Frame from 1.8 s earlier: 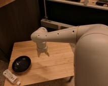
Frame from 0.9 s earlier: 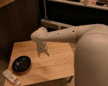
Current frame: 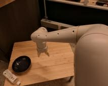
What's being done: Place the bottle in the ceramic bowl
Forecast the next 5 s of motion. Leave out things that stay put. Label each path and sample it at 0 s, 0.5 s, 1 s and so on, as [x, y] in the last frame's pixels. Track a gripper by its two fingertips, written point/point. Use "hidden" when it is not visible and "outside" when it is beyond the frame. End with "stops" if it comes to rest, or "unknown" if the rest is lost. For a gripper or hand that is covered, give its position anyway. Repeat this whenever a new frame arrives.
robot's right gripper: [38, 56]/[49, 55] [38, 56]/[49, 55] [38, 56]/[49, 55] [31, 54]/[42, 51] [18, 58]/[29, 53] [6, 64]/[17, 57] [1, 69]/[11, 60] [0, 69]/[11, 60] [0, 69]/[11, 60] outside/[5, 60] outside/[8, 60]

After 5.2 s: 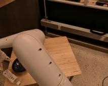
robot's right gripper: outside/[9, 62] outside/[4, 65] outside/[6, 66] outside/[7, 68] outside/[7, 69] outside/[8, 71] [1, 83]/[11, 72] [2, 83]/[12, 72] [3, 83]/[12, 73] [3, 85]/[13, 74] outside/[12, 75]

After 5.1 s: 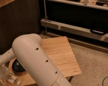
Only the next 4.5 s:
clear plastic bottle with white label: [11, 78] [11, 79] [11, 78] [12, 70] [14, 62] [14, 59] [17, 62] [18, 64] [19, 62] [22, 60]
robot's right gripper: outside/[12, 76] [5, 82]/[10, 77] [7, 78]/[8, 77] [10, 69]/[11, 69] [12, 61]/[12, 60] [11, 58]/[12, 57] [11, 65]/[18, 58] [8, 69]/[18, 58] stops

